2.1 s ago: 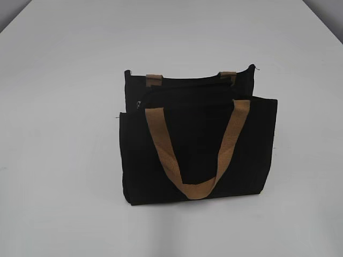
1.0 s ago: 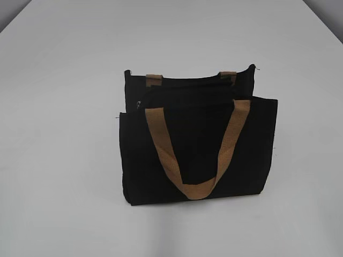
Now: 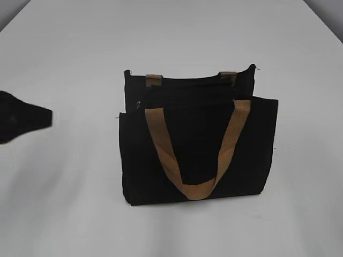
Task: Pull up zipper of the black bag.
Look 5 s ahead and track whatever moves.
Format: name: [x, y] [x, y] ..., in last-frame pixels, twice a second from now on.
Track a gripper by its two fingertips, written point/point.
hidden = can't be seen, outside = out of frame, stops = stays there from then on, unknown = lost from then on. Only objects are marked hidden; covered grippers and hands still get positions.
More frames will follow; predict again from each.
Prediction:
metal zipper pull with ring: [138, 108] [138, 108] [138, 108] [138, 108] [138, 108] [138, 108] [138, 108] [136, 107] [131, 103] [123, 93] [121, 88]
robot's left gripper: [34, 116]/[53, 119] [95, 149]/[113, 155] [84, 145]/[102, 142] [66, 170]/[85, 169] [15, 112]/[36, 110] [72, 119]/[88, 122] [108, 135]/[120, 145] [129, 132]/[139, 143] [142, 138]/[143, 139] [120, 114]/[121, 114] [100, 99]/[100, 99]
robot's right gripper: outside [326, 116]/outside [289, 118]/[311, 104] [289, 118]/[311, 104] [287, 117]/[309, 103] [285, 116]/[307, 103] [285, 116]/[307, 103] [285, 116]/[307, 103] [286, 118]/[306, 103] [257, 90]/[271, 71] [143, 113]/[152, 89]

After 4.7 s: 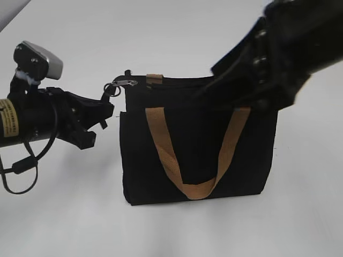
black tote bag with brown handles: [196, 138] [192, 138] [186, 139] [181, 140] [179, 139] [179, 139] [178, 139] [178, 139] [177, 139] [181, 140] [178, 138]
metal zipper pull with ring: [119, 86] [123, 89] [125, 91] [124, 92] [121, 95] [121, 92] [121, 91] [120, 90] [119, 91] [138, 81] [193, 77]
robot's left gripper: [111, 109]/[111, 110] [93, 90]/[93, 90] [89, 61]/[89, 61] [91, 58]/[92, 58] [77, 76]/[78, 76] [87, 59]/[87, 59] [88, 58]/[88, 58] [88, 58]/[89, 58] [90, 57]/[90, 57] [80, 73]/[80, 73] [69, 88]/[70, 88]
robot's right gripper: [200, 101]/[210, 78] [122, 117]/[129, 96] [121, 108]/[129, 92] [126, 100]/[128, 96] [147, 96]/[147, 96] [130, 108]/[138, 95] [125, 104]/[130, 97] [120, 101]/[125, 93] [123, 103]/[123, 103] [153, 83]/[153, 83] [214, 80]/[214, 80]

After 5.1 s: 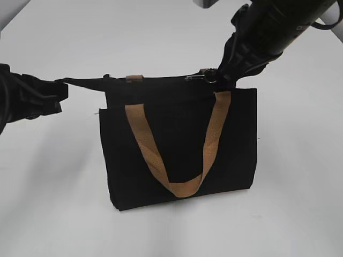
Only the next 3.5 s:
black tote bag with brown handles: [177, 137] [169, 138] [164, 140] stops
metal zipper pull with ring: [203, 77] [204, 83] [205, 91] [205, 95] stops
robot's left gripper: [66, 92]/[66, 92] [60, 93]/[60, 93] outside/[23, 96] outside outside outside outside outside
robot's right gripper: [224, 80]/[224, 80] [255, 83]/[255, 83] [307, 80]/[326, 73] outside outside outside outside outside

